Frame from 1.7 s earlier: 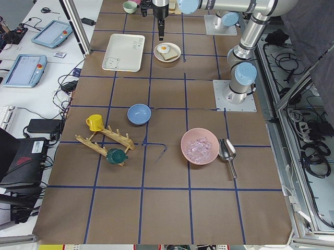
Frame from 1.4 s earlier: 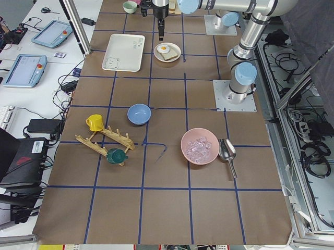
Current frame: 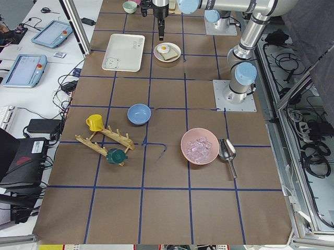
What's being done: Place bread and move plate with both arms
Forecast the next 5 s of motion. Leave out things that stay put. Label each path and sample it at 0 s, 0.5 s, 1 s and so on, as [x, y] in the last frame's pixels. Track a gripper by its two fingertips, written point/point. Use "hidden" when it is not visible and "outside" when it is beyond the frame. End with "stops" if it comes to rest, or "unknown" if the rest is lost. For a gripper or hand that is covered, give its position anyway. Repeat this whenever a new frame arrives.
robot's right gripper: outside outside [168, 1]/outside [168, 3]/[168, 0] [168, 3]/[168, 2] [168, 2]/[168, 1] [168, 0]/[168, 0] outside outside outside outside

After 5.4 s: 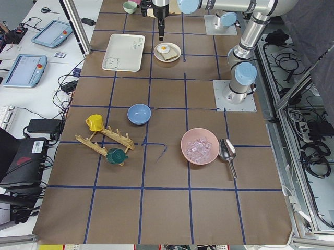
robot's left gripper: [162, 41]/[161, 30] [162, 41]/[161, 30] [162, 41]/[161, 30] [162, 41]/[161, 30] [162, 41]/[161, 30] [162, 41]/[161, 30] [161, 42]/[160, 31] [162, 52]/[160, 42] [166, 58]/[163, 49] [172, 63]/[168, 54] [173, 65]/[170, 57]
robot's right gripper: [155, 0]/outside [162, 24]/[162, 24] [165, 39]/[165, 39] [167, 42]/[167, 42] [161, 37]/[162, 33] [152, 19]/[153, 12] outside outside outside stops

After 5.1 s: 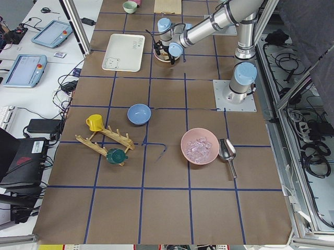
top bread slice: [167, 48] [163, 46] [159, 44] [154, 42] [141, 43] [128, 44] stops
round cream plate: [167, 52] [163, 50] [159, 47] [155, 45] [142, 46] [129, 47] [126, 48] stops
robot's left gripper: [173, 64]/[170, 58] [172, 62]/[172, 62] [168, 58]/[168, 58] [157, 52]/[156, 52] [142, 50]/[142, 50] [131, 53]/[131, 52] [131, 57]/[130, 56] [131, 56]/[130, 53] [139, 47]/[135, 35] [157, 35]/[153, 23] [166, 36]/[165, 26]

